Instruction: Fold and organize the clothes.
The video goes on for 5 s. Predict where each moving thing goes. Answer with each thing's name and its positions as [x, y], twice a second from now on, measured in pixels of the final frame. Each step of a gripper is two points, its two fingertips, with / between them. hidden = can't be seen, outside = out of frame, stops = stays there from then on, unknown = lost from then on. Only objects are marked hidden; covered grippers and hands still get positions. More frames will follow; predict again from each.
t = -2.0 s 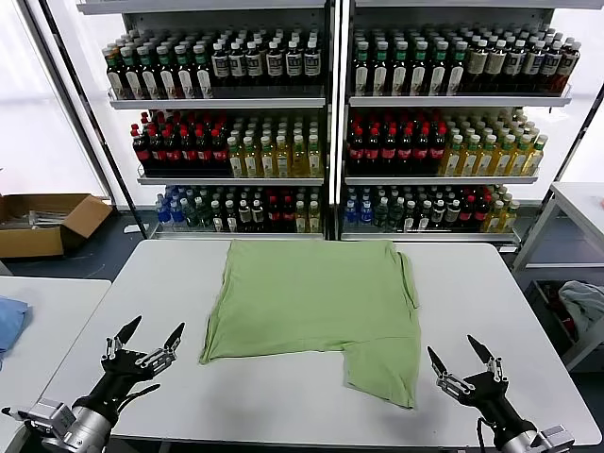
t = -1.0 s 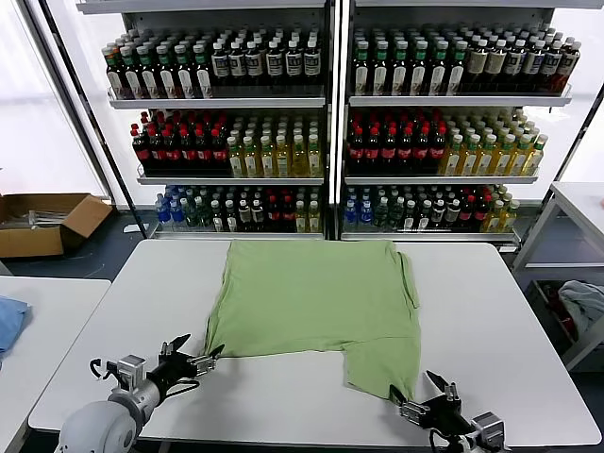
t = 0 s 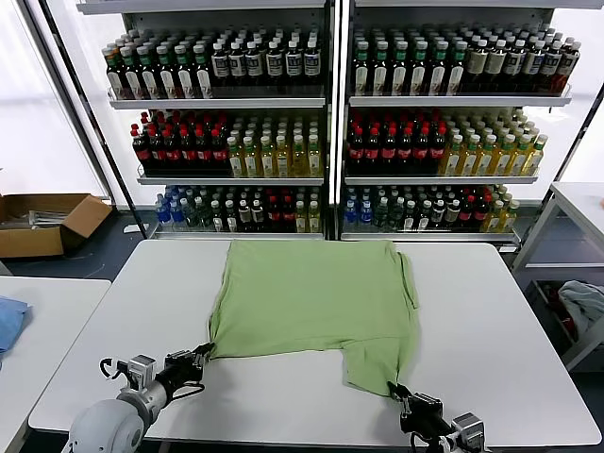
green polo shirt: [318, 306] [318, 307] [320, 311] [323, 315] [324, 316] [324, 320] [322, 326] [320, 316] [321, 302] [320, 295] [318, 293]
robot's left gripper: [212, 347]/[214, 347] [214, 350]/[216, 351] [205, 353]/[217, 357] [198, 358]/[224, 365] [212, 368]/[217, 369] [213, 373]/[215, 373] [205, 365]/[207, 366] [216, 345]/[218, 346] [225, 310]/[227, 311] [223, 299]/[229, 300] [194, 294]/[220, 296]
robot's right gripper: [390, 381]/[388, 381] [396, 383]/[393, 384] [408, 396]/[406, 397] [413, 397]/[410, 398] [415, 400]/[412, 401] [418, 410]/[415, 411] [414, 399]/[411, 400] [409, 341]/[407, 341] [401, 299]/[399, 299] [391, 289]/[382, 290] [419, 309]/[390, 312]

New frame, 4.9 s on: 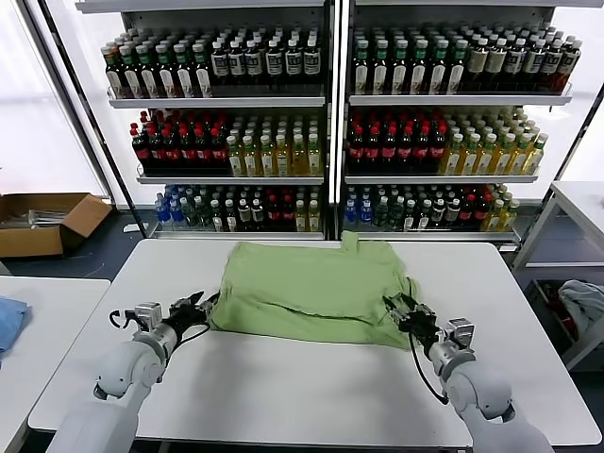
green polo shirt: [318, 293] [318, 293] [318, 293] [315, 301] [311, 329] [308, 340] [304, 351] stops
robot's left gripper: [199, 293]/[220, 295] [201, 310]/[227, 313] [215, 323]/[223, 324] [211, 331]/[213, 331] [198, 372]/[200, 373] [172, 399]/[190, 401] [135, 366]/[175, 371] [175, 326]/[207, 332] [191, 298]/[221, 303] [198, 288]/[220, 292] [214, 297]/[219, 298]
robot's right gripper: [413, 303]/[388, 306] [419, 328]/[394, 332] [406, 339]/[400, 340] [407, 351]/[405, 351] [414, 388]/[411, 389] [426, 388]/[409, 392] [420, 317]/[387, 326] [386, 267]/[357, 275] [379, 259]/[351, 265] [370, 268]/[345, 274] [359, 272]/[350, 275]

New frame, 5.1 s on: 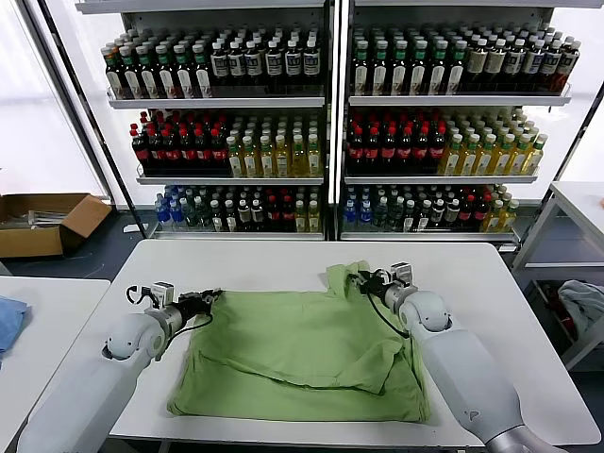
green polo shirt: [303, 353] [303, 353] [303, 354] [301, 355] [303, 361] [304, 364] [304, 364] [304, 364] [304, 364] [302, 367] [300, 376]
robot's left gripper: [216, 298]/[218, 299] [219, 299]/[221, 300] [215, 294]/[216, 295] [206, 289]/[208, 289] [202, 309]/[203, 309] [204, 325]/[206, 326] [203, 327]/[205, 327] [205, 328]/[207, 328] [201, 322]/[203, 323] [196, 320]/[198, 321] [192, 340]/[196, 341]
robot's right gripper: [358, 273]/[352, 274] [359, 270]/[357, 271] [363, 267]/[361, 268] [373, 281]/[371, 282] [382, 315]/[379, 316] [394, 305]/[380, 307] [382, 296]/[357, 298] [368, 296]/[361, 297] [371, 291]/[368, 291] [379, 306]/[377, 306] [394, 348]/[388, 349]

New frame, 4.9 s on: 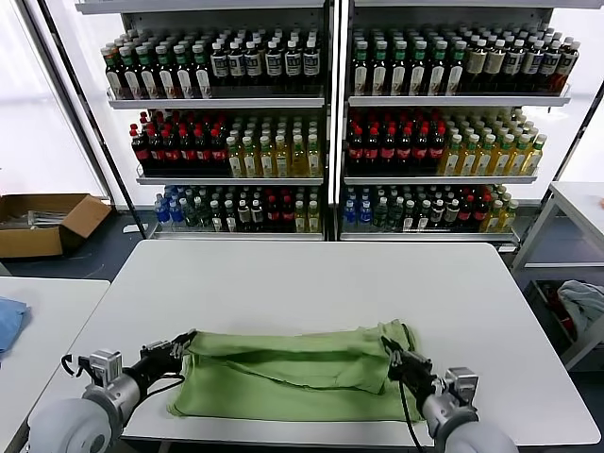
green polo shirt: [299, 376] [301, 377] [302, 377] [303, 377] [302, 377] [292, 376] [249, 369] [206, 363] [200, 363] [213, 367] [226, 368]
robot's left gripper: [193, 335]/[196, 335] [168, 346]/[189, 350] [152, 352]/[191, 351] [169, 372]/[197, 368] [192, 380]/[198, 379] [177, 370]/[180, 370] [72, 328]/[75, 328] [88, 297]/[91, 297] [174, 317]/[176, 318] [228, 347]/[230, 347] [259, 348]/[273, 350]
robot's right gripper: [387, 345]/[384, 345] [435, 333]/[412, 333] [483, 319]/[444, 320] [502, 314]/[461, 315] [500, 309]/[459, 311] [494, 301]/[453, 304] [487, 296]/[447, 299] [491, 300]/[450, 302] [490, 304]/[448, 307] [478, 308]/[437, 312] [470, 310]/[430, 314]

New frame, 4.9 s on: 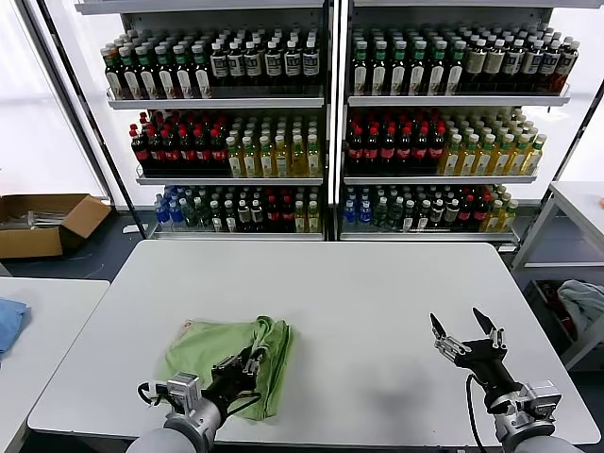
green polo shirt: [226, 368] [226, 368] [226, 368] [226, 368] [208, 363] [184, 356] [181, 349] [193, 341] [204, 334] [222, 335] [238, 339]
robot's left gripper: [256, 347]/[265, 349] [228, 330]/[258, 333] [153, 330]/[189, 331] [166, 347]/[195, 347] [190, 355]/[199, 355] [174, 349]/[177, 349] [58, 310]/[61, 310] [78, 290]/[81, 291] [219, 311]/[222, 311] [266, 311]/[275, 307] [222, 302]/[249, 291]
robot's right gripper: [472, 311]/[431, 315] [468, 313]/[428, 317] [465, 314]/[426, 319] [465, 314]/[425, 318] [465, 312]/[425, 316] [468, 309]/[427, 313] [467, 306]/[426, 310] [480, 309]/[439, 311] [482, 311]/[439, 313] [466, 315]/[425, 318] [390, 323]/[355, 327]

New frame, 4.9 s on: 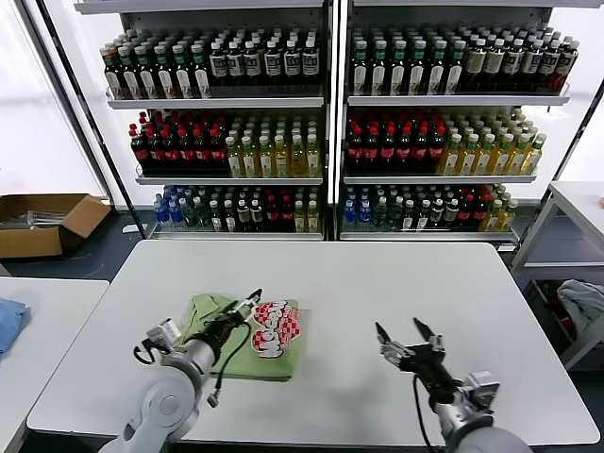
green polo shirt: [238, 339] [237, 338] [236, 338] [259, 341] [282, 345] [301, 347] stops
robot's left gripper: [241, 303]/[263, 292] [166, 300]/[200, 291] [150, 307]/[186, 298] [140, 307]/[177, 298] [147, 310]/[182, 300] [148, 311]/[184, 302] [149, 318]/[184, 308] [147, 318]/[182, 308] [139, 313]/[174, 305] [132, 306]/[169, 300] [128, 294]/[165, 291]
robot's right gripper: [410, 321]/[374, 324] [325, 338]/[294, 345] [291, 344]/[279, 347] [306, 348]/[304, 349] [357, 344]/[353, 346] [370, 327]/[349, 339] [343, 313]/[312, 327] [336, 321]/[305, 335] [365, 291]/[331, 303] [432, 290]/[393, 296] [461, 307]/[419, 311]

